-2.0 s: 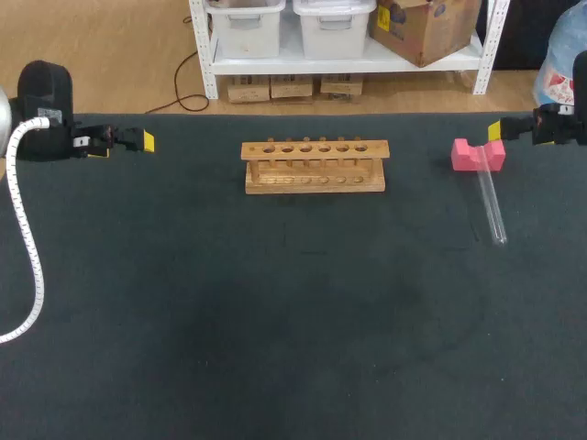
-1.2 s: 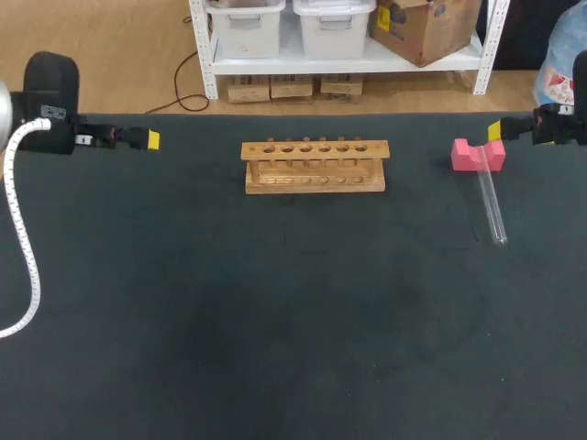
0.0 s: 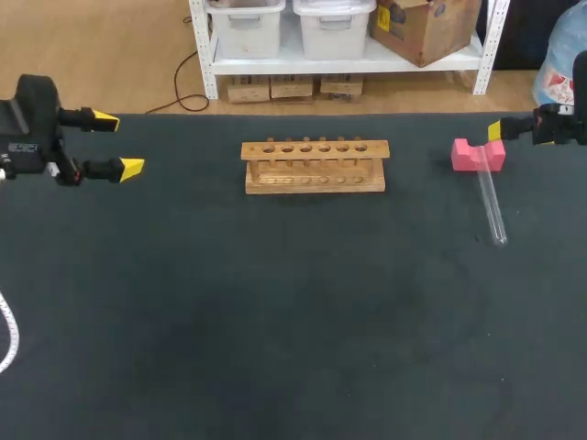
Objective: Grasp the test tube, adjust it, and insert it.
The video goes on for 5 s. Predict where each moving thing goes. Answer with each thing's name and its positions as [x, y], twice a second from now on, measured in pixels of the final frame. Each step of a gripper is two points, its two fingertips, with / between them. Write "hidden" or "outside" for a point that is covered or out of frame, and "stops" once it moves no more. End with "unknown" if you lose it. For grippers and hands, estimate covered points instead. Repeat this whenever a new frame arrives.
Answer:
robot's left gripper: [116, 126]/[138, 164] [142, 118]/[160, 160] [141, 111]/[158, 154] stops
robot's right gripper: [492, 136]/[533, 139] [492, 136]/[533, 139] [492, 136]/[534, 139] [492, 136]/[534, 139] [491, 137]/[532, 138] [477, 143]/[521, 140] [472, 163]/[519, 154] [464, 176]/[513, 164] [460, 182]/[511, 171] stops

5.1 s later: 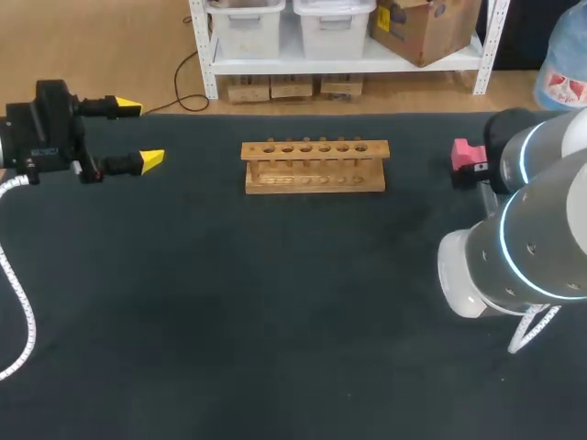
clear glass test tube: [491, 195] [491, 195] [491, 195] [491, 195] [491, 195] [495, 193] [489, 187] [478, 178] [462, 174] [427, 186] [397, 196]
robot's right gripper: [461, 180]/[513, 172] [461, 184]/[512, 177] [470, 185]/[504, 180] [475, 186]/[498, 183] [478, 186]/[496, 183] [482, 186]/[493, 184] [485, 174]/[497, 173] [474, 159]/[486, 159] [451, 160]/[464, 159] [408, 177]/[420, 176] [384, 183]/[396, 182]

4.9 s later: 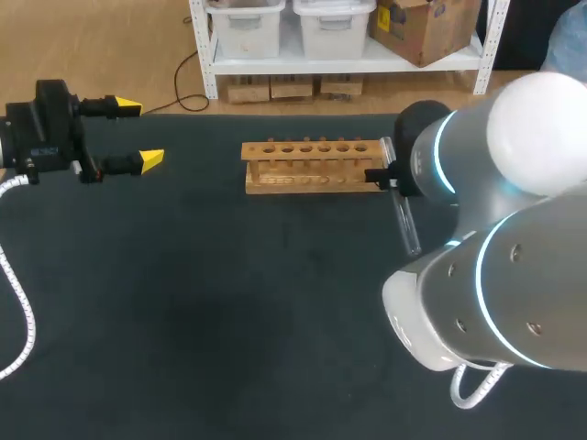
clear glass test tube: [400, 196] [385, 194] [374, 192] [373, 195] [372, 198] [371, 195] [379, 176] [387, 158] [392, 148] [395, 140] [398, 132]
robot's right gripper: [388, 183]/[400, 182] [374, 181]/[386, 180] [364, 180]/[376, 179] [363, 183]/[375, 182] [363, 185]/[374, 184] [363, 185]/[375, 183] [368, 172]/[380, 171] [378, 146]/[390, 145] [390, 125]/[401, 124] [384, 128]/[394, 126] [385, 118]/[395, 117]

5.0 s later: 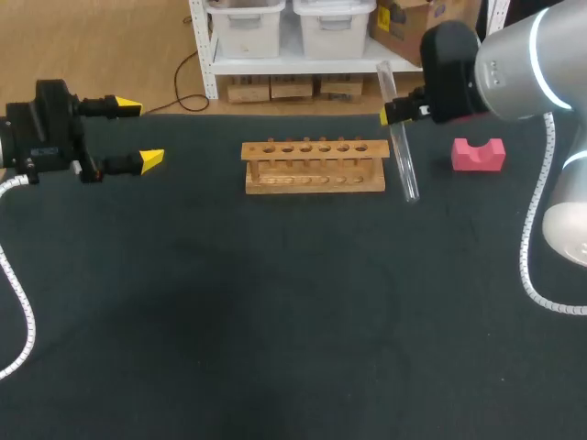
clear glass test tube: [398, 132] [402, 130] [401, 131] [385, 121] [363, 107] [358, 99] [358, 95] [352, 94] [349, 99] stops
robot's right gripper: [385, 118]/[395, 117] [389, 117]/[399, 115] [387, 118]/[397, 116] [374, 104]/[384, 103] [355, 91]/[365, 91] [352, 83]/[362, 81] [351, 81]/[361, 77] [343, 86]/[354, 81] [339, 92]/[349, 86] stops

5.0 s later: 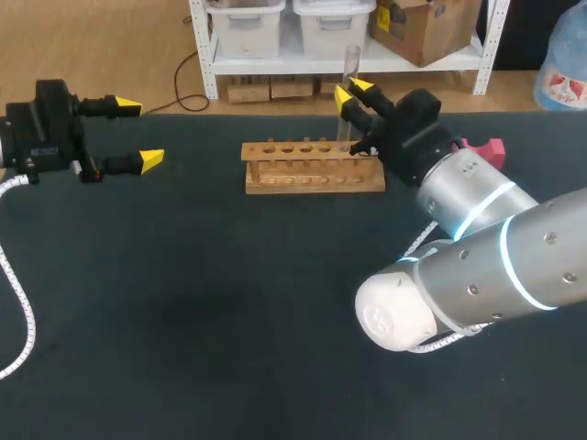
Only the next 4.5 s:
clear glass test tube: [348, 98] [347, 103] [346, 109] [345, 117] [345, 124] [345, 129] stops
robot's right gripper: [339, 89]/[349, 84] [338, 94]/[348, 89] [338, 100]/[348, 95] [337, 109]/[346, 104] [336, 116]/[346, 111] [337, 123]/[347, 118] [338, 125]/[348, 120] [326, 130]/[358, 114] [332, 126]/[372, 106] [367, 113]/[404, 97]

